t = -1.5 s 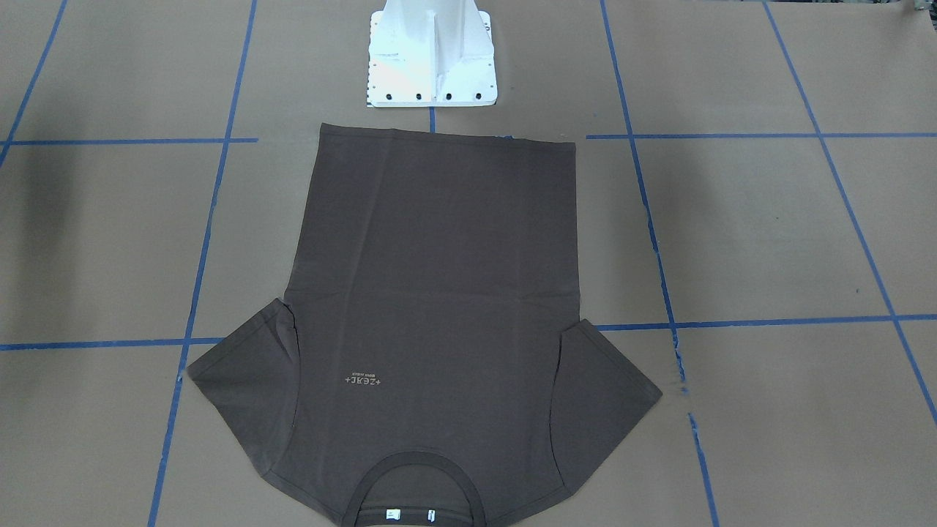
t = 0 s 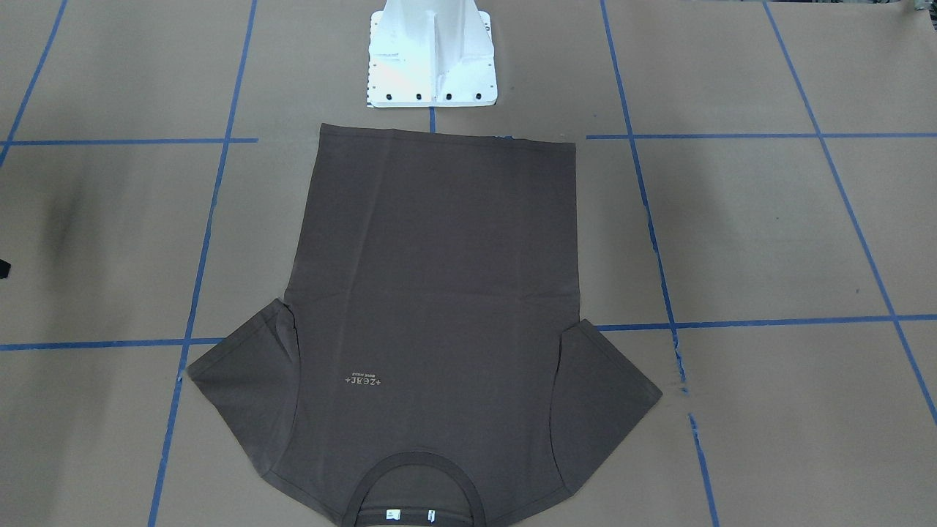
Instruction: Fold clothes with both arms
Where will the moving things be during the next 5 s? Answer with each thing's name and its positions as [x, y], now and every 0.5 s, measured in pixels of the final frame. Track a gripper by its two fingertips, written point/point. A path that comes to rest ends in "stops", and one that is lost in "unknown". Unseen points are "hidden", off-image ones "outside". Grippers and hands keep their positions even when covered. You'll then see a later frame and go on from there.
robot's left gripper: outside outside outside/[935, 213] stops
robot's right gripper: [10, 277]/outside [109, 328]/[51, 331] [184, 371]/[134, 363] [219, 390]/[176, 376] [226, 384]/[189, 373] [218, 385]/[184, 374] [209, 384]/[179, 373] [198, 379]/[192, 377] [214, 374]/[213, 373] [280, 368]/[279, 368] [321, 372]/[320, 372]

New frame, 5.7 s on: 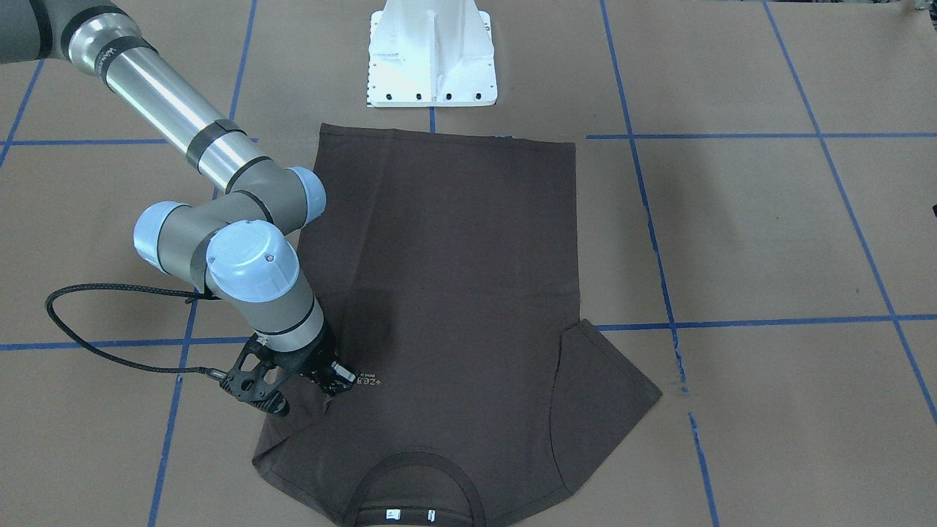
robot's left gripper: outside/[935, 214] outside/[891, 226] [814, 314]/[762, 301] [735, 385]/[683, 384] [682, 397]/[636, 401] [671, 397]/[633, 401] [673, 397]/[640, 400] [672, 397]/[643, 400] [669, 397]/[643, 399] [663, 397]/[644, 399] [642, 398]/[641, 398]
robot's right gripper: [335, 393]/[330, 391] [357, 394]/[320, 378] [323, 340]/[276, 326] [279, 311]/[233, 298] [271, 308]/[227, 295] stops

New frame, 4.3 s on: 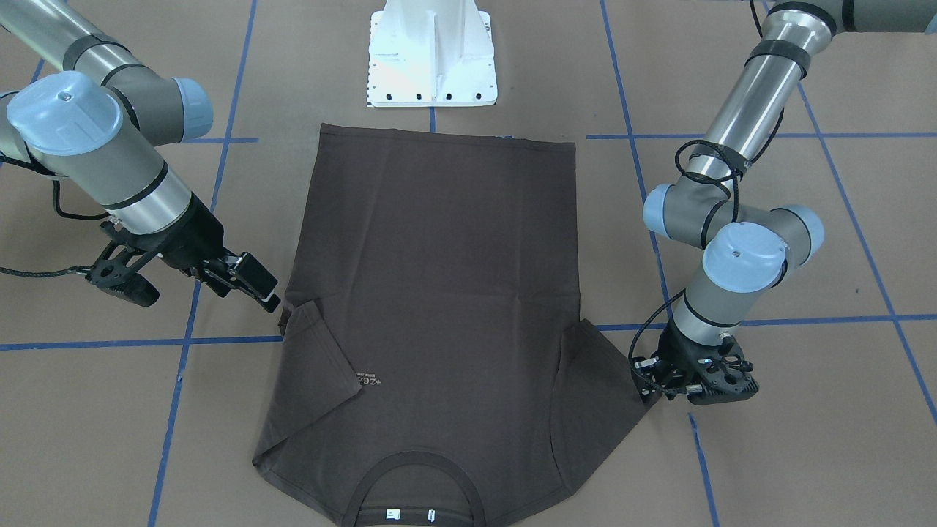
robot's left gripper: [666, 396]/[643, 399] [649, 398]/[648, 399] [614, 398]/[613, 399] [566, 395]/[565, 396] [542, 383]/[541, 383] [533, 380]/[532, 380] [532, 391]/[531, 392] [531, 389]/[524, 390] [530, 362]/[480, 365] [522, 307]/[473, 304] [530, 296]/[482, 293]
robot's right gripper: [272, 309]/[228, 296] [271, 310]/[227, 296] [270, 310]/[226, 296] [268, 312]/[224, 298] [268, 313]/[224, 299] [267, 314]/[223, 299] [266, 314]/[222, 300] [266, 314]/[222, 300] [270, 311]/[226, 297] [323, 234]/[282, 225] [359, 151]/[325, 138]

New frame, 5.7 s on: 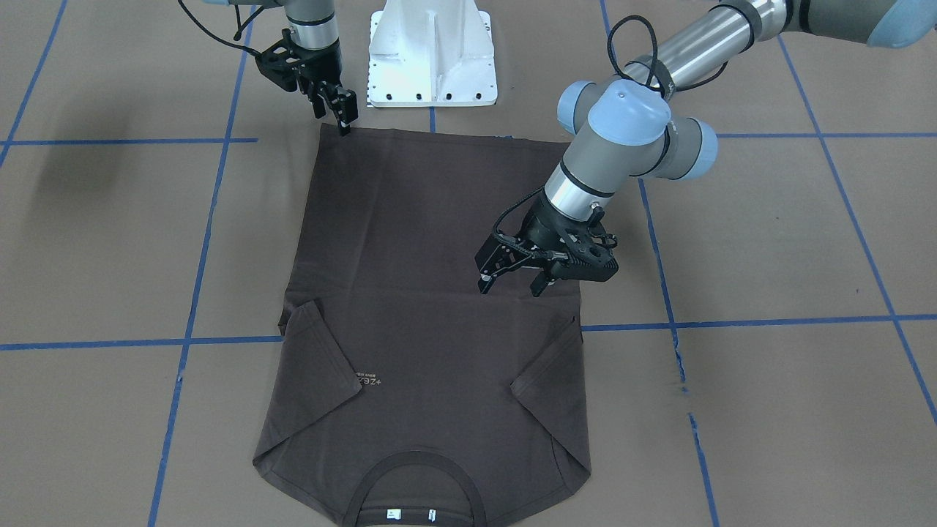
robot's left gripper: [531, 295]/[483, 292] [531, 294]/[483, 291] [531, 294]/[483, 290] [541, 260]/[496, 255] [568, 190]/[526, 188] [592, 165]/[555, 168] [585, 154]/[553, 158] [579, 153]/[554, 156] [580, 153]/[558, 155] [571, 152]/[565, 153] [565, 146]/[564, 146]
robot's right gripper: [345, 137]/[323, 121] [334, 139]/[315, 125] [326, 133]/[324, 132] [328, 125]/[328, 124] stops

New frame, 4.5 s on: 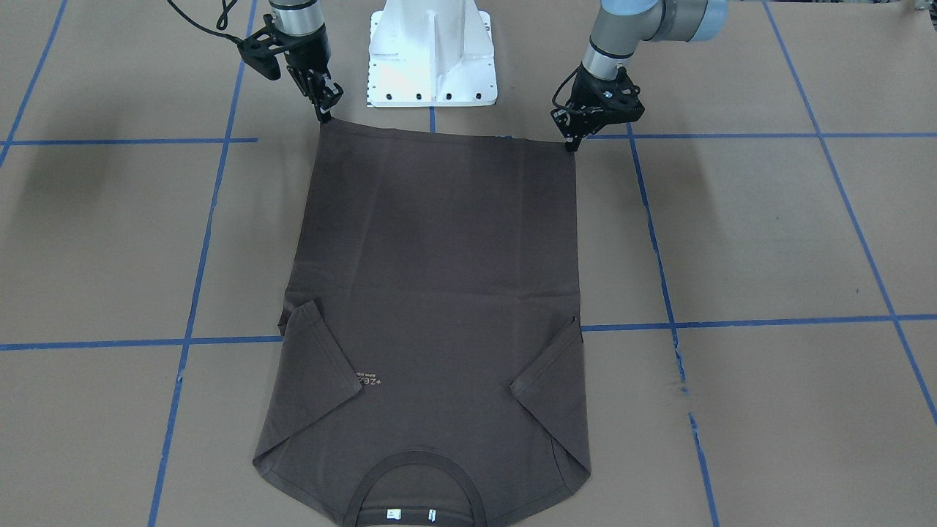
dark brown T-shirt: [430, 335] [431, 322] [431, 308] [432, 295] [434, 315] [436, 338] [438, 351] [440, 357] [443, 362] stops
robot's left gripper: [571, 153]/[565, 153] [566, 147]/[565, 147] [548, 113]/[548, 113] [537, 94]/[536, 94] [543, 136]/[543, 136] [575, 238]/[574, 238] [610, 332]/[609, 333] [613, 381]/[612, 381] [614, 395]/[612, 396] [610, 392]/[595, 398] [598, 367]/[580, 371]
robot's right gripper: [326, 124]/[325, 124] [324, 123]/[324, 123] [305, 111]/[304, 110] [294, 102]/[294, 102] [299, 144]/[299, 144] [284, 240]/[283, 239] [272, 342]/[271, 341] [280, 389]/[279, 388] [282, 410]/[280, 408] [304, 418]/[287, 402] [304, 329]/[278, 309]

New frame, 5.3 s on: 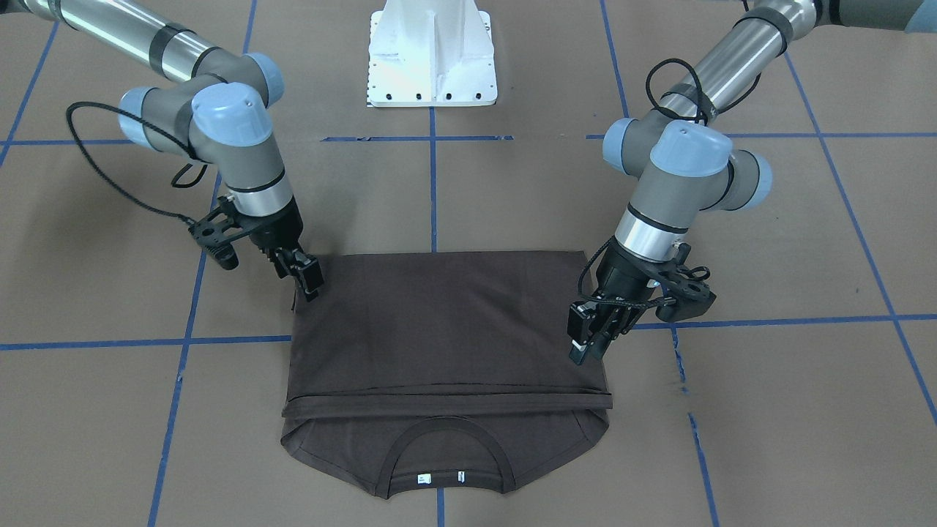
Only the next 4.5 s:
dark brown T-shirt: [445, 366] [445, 366] [445, 366] [446, 365] [423, 329] [375, 251] [360, 205] stops
robot's left gripper: [595, 356]/[576, 361] [597, 350]/[580, 355] [598, 349]/[579, 355] [598, 349]/[580, 355] [592, 342]/[573, 347] [555, 292]/[534, 294] [529, 244]/[506, 245] [543, 194]/[520, 197] [520, 181]/[496, 188] [519, 191]/[497, 199]
robot's right gripper: [314, 296]/[290, 274] [313, 280]/[292, 258] [311, 277]/[292, 257] [307, 266]/[307, 265] [306, 220]/[305, 219] [309, 97]/[308, 96] [322, 55]/[314, 50] [328, 70]/[298, 52] [313, 103]/[284, 82] [311, 107]/[283, 86]

